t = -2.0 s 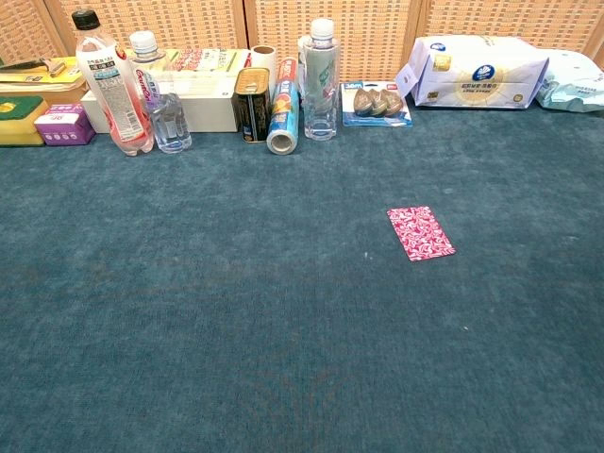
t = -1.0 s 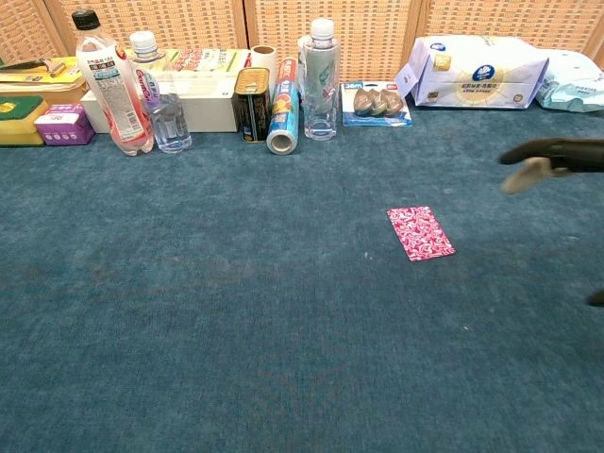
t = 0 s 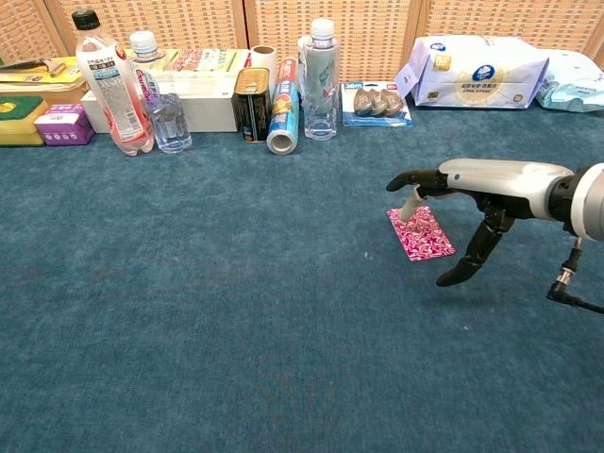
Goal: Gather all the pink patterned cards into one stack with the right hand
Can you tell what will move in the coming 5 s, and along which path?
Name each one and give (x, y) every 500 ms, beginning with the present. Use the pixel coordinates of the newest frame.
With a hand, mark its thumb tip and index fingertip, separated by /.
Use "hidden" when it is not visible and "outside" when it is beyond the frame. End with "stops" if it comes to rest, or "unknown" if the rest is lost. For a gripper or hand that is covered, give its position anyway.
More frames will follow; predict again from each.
pink patterned card: (421, 233) (422, 233) (439, 225) (458, 214) (474, 207) (478, 206) (478, 206) (479, 206) (483, 207) stops
pink patterned card: hidden hidden (428, 232) (429, 233) (433, 237) (433, 238) (448, 239) (475, 242) (497, 253) (509, 268) (509, 268)
right robot hand: (439, 282)/(388, 188) (463, 293)/(411, 201) (478, 282)/(428, 194) (492, 265)/(446, 181) (491, 251)/(446, 169) (446, 280)/(398, 194) (459, 291)/(408, 206) (496, 302)/(438, 214) (528, 319)/(457, 226) (545, 337)/(461, 237) (545, 285)/(458, 199)

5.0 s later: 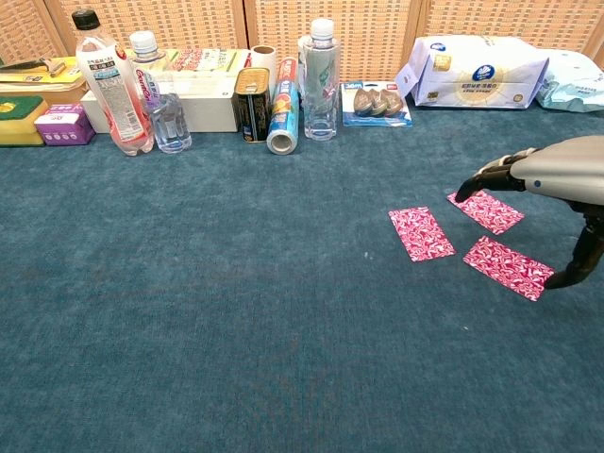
pink patterned card: (509, 268) (509, 268) (509, 268) (509, 268) (509, 268) (510, 270) (512, 270) (512, 247) (500, 216) (484, 201) (486, 197)
right robot hand: (545, 285)/(458, 199) (568, 271)/(478, 201) (551, 283)/(468, 226) (547, 288)/(470, 238) (548, 290)/(472, 243) (549, 291)/(475, 247) (550, 289)/(477, 245) (550, 264)/(478, 219) (535, 232)/(469, 190) (517, 214)/(455, 178) (516, 209)/(460, 174)

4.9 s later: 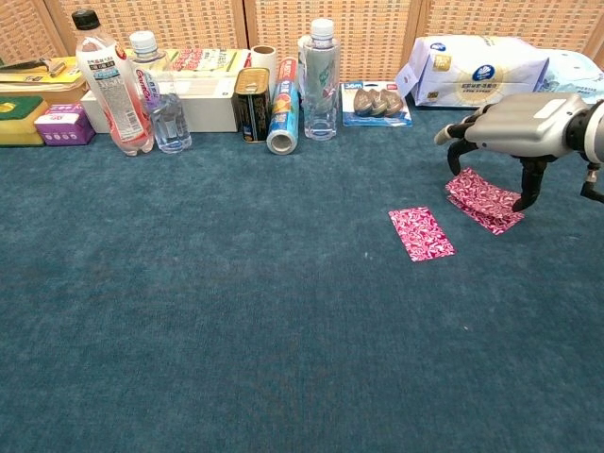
right robot hand: (515, 209)/(457, 173) (519, 210)/(472, 179) (522, 210)/(475, 176) (521, 211)/(465, 173) (521, 213)/(461, 171) (506, 223)/(441, 175) (479, 242)/(416, 184) (448, 257)/(394, 196) (441, 262)/(391, 202) (440, 263)/(391, 204) (446, 261)/(397, 202)

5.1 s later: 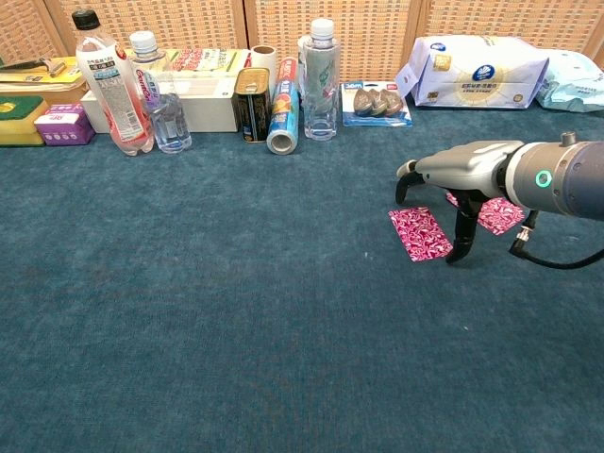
pink patterned card: (421, 233) (421, 233) (423, 235) (431, 238) (439, 230) (450, 213) (462, 194) (476, 185) (484, 193) (488, 196) (491, 195)
right robot hand: (448, 260)/(399, 201) (442, 264)/(394, 206) (439, 264)/(396, 211) (444, 261)/(403, 213) (454, 251)/(410, 204) (464, 231)/(420, 191) (479, 208)/(433, 173) (494, 197)/(446, 166) (503, 203)/(456, 173) (506, 209)/(458, 177) (511, 209)/(461, 176)

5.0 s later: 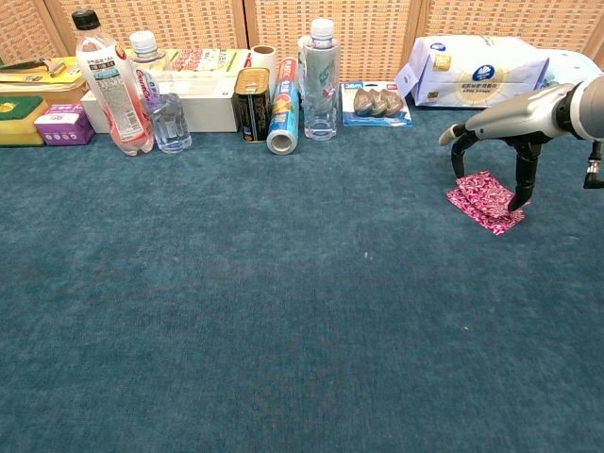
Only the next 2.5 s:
pink patterned card: (491, 195) (489, 193) (486, 198) (482, 205) stops
right robot hand: (511, 209)/(461, 176) (509, 207)/(458, 173) (506, 209)/(452, 174) (503, 207)/(444, 169) (520, 183)/(458, 128) (547, 154)/(483, 77)

